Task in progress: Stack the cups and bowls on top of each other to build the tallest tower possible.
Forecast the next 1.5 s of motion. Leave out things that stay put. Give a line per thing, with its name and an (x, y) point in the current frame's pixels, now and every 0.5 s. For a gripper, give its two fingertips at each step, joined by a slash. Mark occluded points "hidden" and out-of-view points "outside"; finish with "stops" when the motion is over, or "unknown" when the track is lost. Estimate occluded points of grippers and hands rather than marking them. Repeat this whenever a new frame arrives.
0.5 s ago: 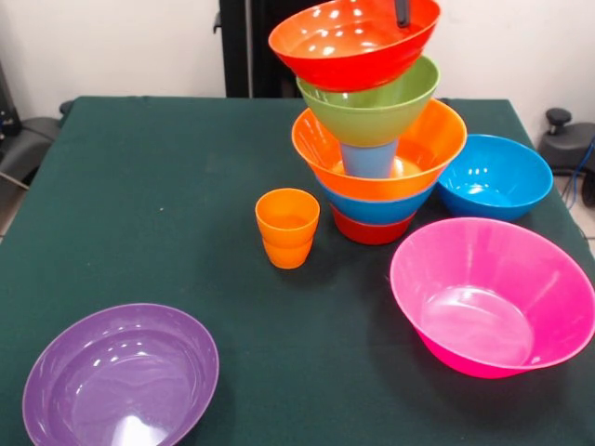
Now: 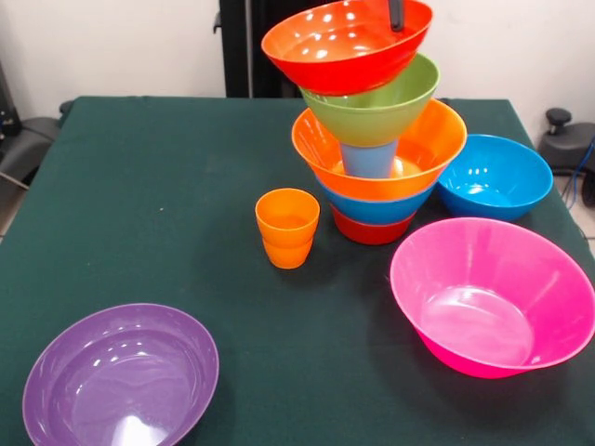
red bowl: (347, 46) (355, 52) (355, 60) (311, 65)
green bowl: (369, 96) (369, 98) (358, 99) (321, 96)
light blue cup: (368, 156) (368, 156) (365, 156) (354, 151)
gripper: (407, 30)/(407, 30) (415, 36)/(415, 36) (427, 38)/(416, 28) (430, 11)/outside

